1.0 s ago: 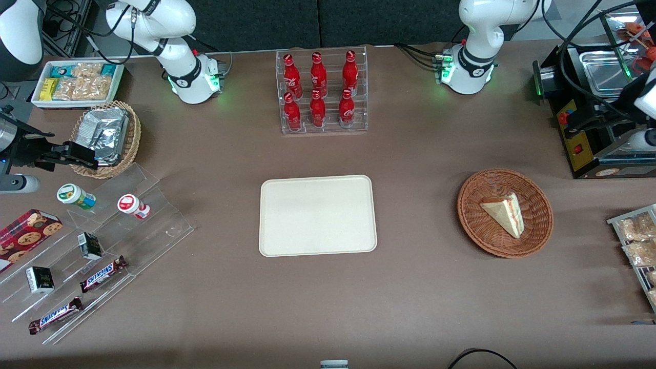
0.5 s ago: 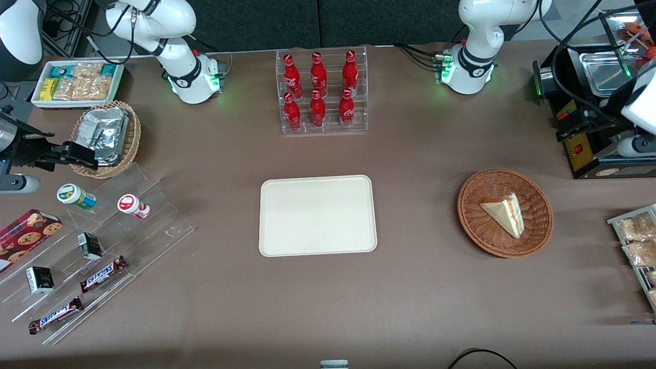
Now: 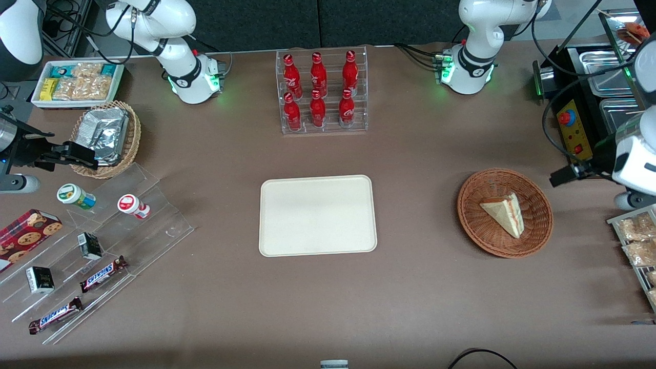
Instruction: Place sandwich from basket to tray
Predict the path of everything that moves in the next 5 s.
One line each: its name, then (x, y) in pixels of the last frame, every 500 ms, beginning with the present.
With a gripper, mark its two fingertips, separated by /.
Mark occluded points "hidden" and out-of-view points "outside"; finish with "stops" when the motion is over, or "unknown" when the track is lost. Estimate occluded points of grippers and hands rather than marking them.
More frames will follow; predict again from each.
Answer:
triangular sandwich: (505, 213) (505, 213) (505, 213) (505, 214) (505, 215) (505, 215) (505, 216) (510, 215) (507, 209) (465, 206) (406, 212)
gripper: (554, 182)/(590, 170) (540, 208)/(565, 187) (522, 215)/(543, 194) (507, 215)/(525, 196) (502, 212)/(519, 193) (498, 213)/(515, 194) (500, 210)/(508, 201) (508, 206)/(513, 200) (509, 197)/(517, 190) (465, 191)/(475, 186) (403, 193)/(413, 190)

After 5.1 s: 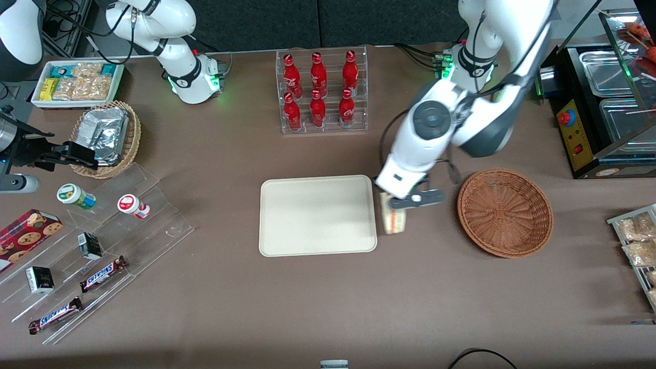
triangular sandwich: (393, 213) (356, 215) (344, 218) (341, 218) stops
gripper: (389, 193)/(399, 191) (353, 196)/(362, 195) (340, 200)/(349, 199) (337, 203)/(346, 202) (336, 204)/(345, 203) (329, 204)/(351, 202) (332, 209)/(363, 203) (401, 207)/(436, 196) (498, 181)/(540, 170) (568, 152)/(614, 143) (585, 144)/(631, 137)

